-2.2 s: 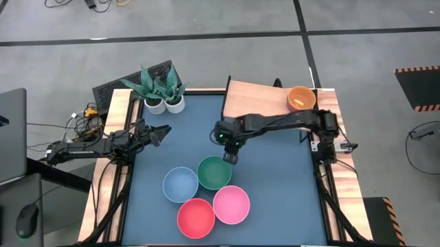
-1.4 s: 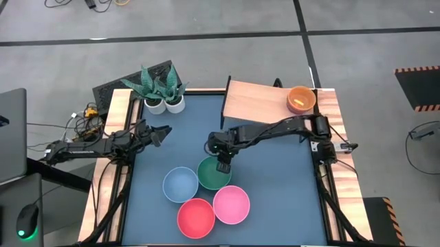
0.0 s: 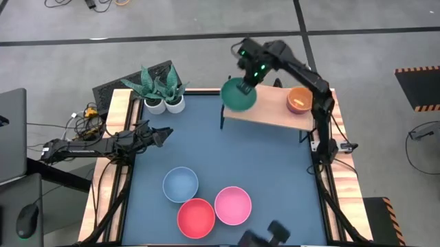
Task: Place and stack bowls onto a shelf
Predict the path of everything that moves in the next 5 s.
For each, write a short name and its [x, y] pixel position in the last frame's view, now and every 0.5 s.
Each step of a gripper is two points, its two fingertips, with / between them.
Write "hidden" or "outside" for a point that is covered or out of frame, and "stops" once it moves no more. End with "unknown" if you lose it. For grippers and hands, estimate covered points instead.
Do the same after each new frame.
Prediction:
green bowl: [239, 95] [245, 86] [243, 91] stops
blue bowl: [181, 185] [181, 185] [181, 185] [181, 185] [181, 185] [181, 185] [178, 181] [179, 175] [190, 141] [195, 120] [197, 118]
robot's left gripper: [170, 128]/[172, 130] [170, 128]/[172, 130] [170, 129]/[173, 130] [171, 131]/[174, 132] [175, 145]/[174, 148] [170, 162]/[172, 168] [168, 168]/[172, 174] [173, 165]/[173, 165] [181, 132]/[181, 132] [182, 110]/[182, 110] [187, 106]/[187, 106]
robot's right gripper: [247, 86]/[248, 85] [255, 79]/[256, 78] [251, 84]/[252, 82] [251, 82]/[256, 77] [259, 79]/[263, 73] [258, 95]/[261, 89] [254, 102]/[257, 95] [252, 108]/[255, 101] [230, 111]/[234, 103] [206, 115]/[210, 106] [209, 111]/[213, 103]

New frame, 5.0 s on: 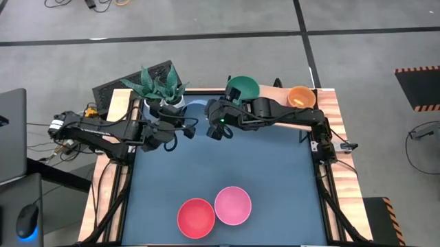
blue bowl: [197, 118] [203, 117] [212, 125] [227, 104] [242, 84] [244, 82] [244, 86] [243, 89] stops
robot's left gripper: [187, 106]/[187, 106] [191, 107]/[192, 109] [194, 105]/[201, 116] [186, 95]/[194, 107] [187, 99]/[194, 112] [186, 101]/[193, 113] [186, 101]/[193, 113] [186, 102]/[193, 113] [187, 104]/[194, 116] [182, 168]/[182, 180] [190, 193]/[192, 205]
robot's right gripper: [209, 111]/[213, 103] [215, 107]/[216, 105] [220, 107]/[220, 105] [246, 70]/[247, 69] [253, 67]/[254, 66] [252, 75]/[253, 74] [252, 77]/[254, 76] [249, 80]/[251, 78] [248, 72]/[253, 68] [264, 74]/[267, 68] [264, 75]/[267, 69]

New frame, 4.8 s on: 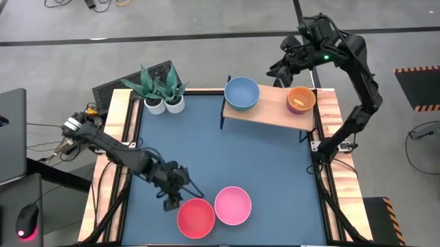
red bowl: [196, 218] [194, 216] [192, 215] [189, 209] [185, 173] [189, 105] [195, 91] [195, 86] [197, 85] [200, 84] [204, 89]
robot's left gripper: [182, 187]/[184, 199] [192, 194]/[194, 205] [187, 190]/[189, 200] [187, 196]/[187, 197] [179, 161]/[179, 161] [171, 95]/[171, 95] [176, 82]/[176, 82] [177, 78]/[177, 78] [178, 76]/[178, 76] [183, 78]/[183, 78] [186, 78]/[192, 83]
robot's right gripper: [266, 74]/[270, 68] [261, 78]/[264, 72] [261, 82]/[264, 76] [262, 83]/[265, 77] [261, 82]/[264, 76] [234, 80]/[237, 71] [205, 84]/[210, 74] [209, 78]/[215, 67] [208, 81]/[215, 71] [216, 75]/[218, 72] [216, 76]/[218, 75]

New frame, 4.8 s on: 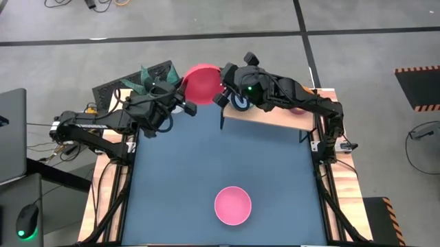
red bowl: [204, 84] [205, 97] [221, 83] [237, 74] [245, 82] [244, 88] stops
robot's left gripper: [185, 79]/[187, 80] [184, 77]/[196, 86] [166, 68]/[179, 78] [163, 71]/[173, 82] [163, 74]/[173, 85] [164, 75]/[173, 85] [164, 76]/[173, 86] [171, 86]/[178, 96] [182, 105]/[187, 116] [197, 116]/[202, 127] [217, 145]/[221, 156]
robot's right gripper: [217, 74]/[219, 72] [216, 79]/[217, 78] [230, 64]/[231, 63] [247, 63]/[248, 62] [254, 74]/[254, 73] [252, 81]/[253, 80] [250, 81]/[253, 79] [251, 74]/[255, 72] [251, 78]/[254, 76] [252, 83]/[254, 81] [256, 75]/[259, 73]

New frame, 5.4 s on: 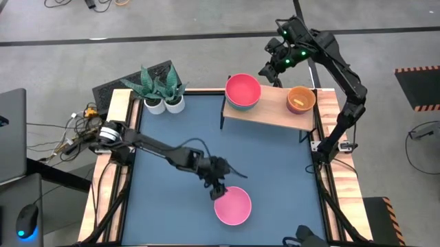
pink bowl: [233, 205] [228, 201] [222, 198] [229, 197] [228, 196] [216, 155] [204, 115] [198, 91] [197, 78] [198, 70] [202, 71]
robot's left gripper: [224, 179]/[227, 190] [214, 183]/[218, 191] [217, 183]/[217, 183] [219, 179]/[221, 183] [219, 182]/[220, 183] [220, 170]/[220, 170] [198, 114]/[198, 114] [174, 81]/[174, 81] [173, 68]/[173, 68] [176, 62]/[176, 62] [182, 63]/[182, 63]
robot's right gripper: [258, 74]/[260, 72] [258, 75]/[260, 72] [258, 75]/[260, 72] [259, 76]/[261, 74] [259, 76]/[261, 74] [259, 77]/[261, 74] [258, 73]/[260, 70] [231, 66]/[234, 60] [213, 71]/[217, 65] [213, 70]/[221, 61] [218, 67]/[223, 62]

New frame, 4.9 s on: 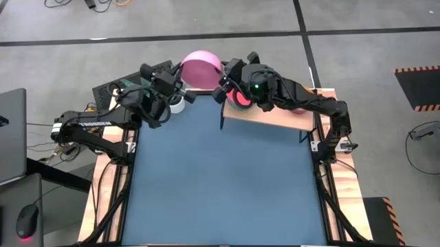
pink bowl: [201, 69] [205, 76] [218, 77] [238, 74] [245, 77] [245, 85] stops
robot's left gripper: [181, 63]/[181, 63] [187, 64]/[190, 66] [185, 67]/[195, 76] [174, 64]/[185, 74] [176, 69]/[186, 79] [174, 69]/[184, 78] [174, 69]/[185, 78] [174, 70]/[185, 79] [179, 76]/[189, 85] [164, 82]/[170, 90] [164, 100]/[169, 106]
robot's right gripper: [215, 68]/[223, 61] [222, 66]/[223, 65] [227, 65]/[228, 64] [250, 65]/[251, 64] [254, 72]/[255, 71] [254, 80]/[255, 79] [253, 81]/[256, 79] [258, 66]/[261, 63] [295, 70]/[297, 64] [301, 98]/[302, 92] [302, 119]/[301, 114]

